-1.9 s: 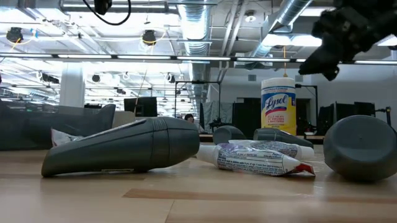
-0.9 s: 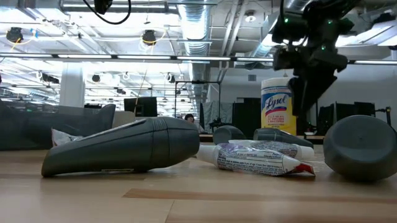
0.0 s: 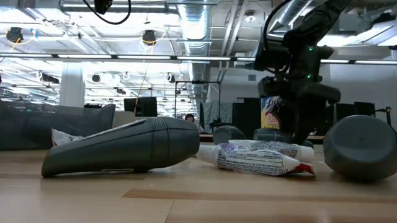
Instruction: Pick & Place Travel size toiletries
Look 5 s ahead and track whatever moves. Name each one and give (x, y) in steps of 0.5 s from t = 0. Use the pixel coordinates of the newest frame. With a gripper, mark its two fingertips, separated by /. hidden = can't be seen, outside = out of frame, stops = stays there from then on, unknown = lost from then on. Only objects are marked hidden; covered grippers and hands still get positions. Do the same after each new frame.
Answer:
dark gray travel bottle: (282, 138) (282, 138) (278, 133) (265, 98) (238, 27) (231, 1) hidden hidden hidden hidden hidden
robot's left gripper: outside outside outside outside outside (196, 1)/outside outside outside outside outside outside
robot's right gripper: (295, 146)/(283, 146) (292, 156)/(282, 154) (291, 155)/(284, 154) (267, 104)/(263, 107) (232, 24)/(230, 35) outside outside outside outside stops

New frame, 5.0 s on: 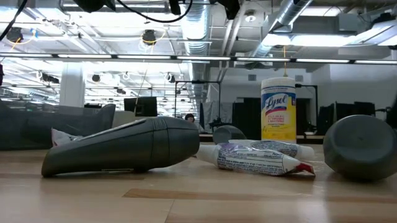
dark gray travel bottle: hidden hidden hidden hidden (132, 40) (87, 76) (70, 105) (68, 124) (68, 127) stops
robot's left gripper: outside outside outside outside (144, 41)/(147, 29) (94, 84)/(101, 79) (79, 110)/(87, 110) (78, 117)/(88, 118) (92, 107)/(105, 103) (167, 65)/(178, 49) (221, 94)/(239, 84)
robot's right gripper: outside outside outside outside outside outside outside outside outside outside outside/(270, 1)

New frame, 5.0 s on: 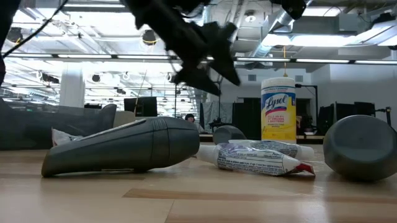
dark gray travel bottle: (230, 136) (230, 136) (228, 136) (226, 135) (174, 69) (68, 60) (23, 84) (57, 81) (54, 96) (44, 103) (46, 120)
robot's left gripper: (221, 94)/(239, 84) (229, 122)/(250, 120) (215, 147)/(235, 151) (218, 146)/(232, 147) (167, 80)/(176, 77) (46, 58)/(53, 51) outside (50, 86)/(57, 87) (43, 103)/(49, 106) (29, 106)/(35, 109) (28, 106)/(34, 110)
robot's right gripper: outside/(270, 1) outside/(271, 5) outside/(271, 5) outside/(271, 5) outside/(272, 6) outside/(273, 7) outside/(272, 7) outside/(272, 7) stops

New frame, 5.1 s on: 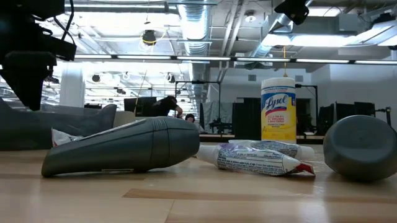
dark gray travel bottle: (124, 147) (124, 147) (124, 147) (124, 147) (124, 147) (124, 147) (124, 147) (124, 147) (125, 147) (132, 147) (138, 147)
robot's left gripper: (27, 106)/(34, 110) (44, 91)/(52, 86) (145, 33)/outside (152, 62)/(148, 24) (132, 58)/(117, 10) (125, 39)/outside (145, 47)/outside (139, 65)/(126, 11) (144, 71)/(140, 22) (133, 85)/(127, 46) (146, 146)/(152, 140)
robot's right gripper: outside/(275, 10) outside/(277, 13) outside/(278, 13) outside/(279, 10) outside/(273, 13) outside/(268, 18) outside/(270, 13) outside/(272, 15) outside/(272, 8) stops

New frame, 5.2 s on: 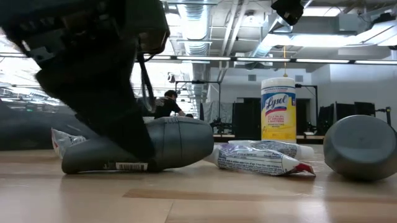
dark gray travel bottle: (141, 147) (133, 111) (126, 76) (118, 41) (78, 75) (66, 106) (74, 116) (78, 115) stops
robot's left gripper: (142, 157)/(148, 155) (136, 160)/(142, 159) (163, 72)/(176, 51) (111, 54)/(120, 45) (53, 89)/(62, 87) (55, 101)/(68, 101) (70, 99)/(82, 96) (122, 38)/(133, 16) (126, 22)/(133, 1) (125, 7)/outside outside
robot's right gripper: outside/(272, 7) outside/(272, 7) outside/(271, 7) outside/(271, 7) outside/(267, 12) outside/(261, 18) (267, 2)/(261, 21) outside/(263, 15) outside outside (360, 59)/(307, 91)

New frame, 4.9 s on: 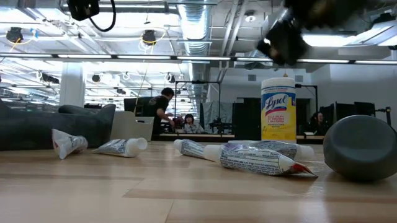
dark gray travel bottle: (361, 148) (347, 148) (332, 147) hidden hidden hidden hidden hidden hidden hidden hidden
robot's right gripper: (332, 25)/(288, 63) outside/(337, 169) (377, 178)/(337, 175) (292, 83)/(266, 95) outside/(167, 8) outside outside outside outside outside outside

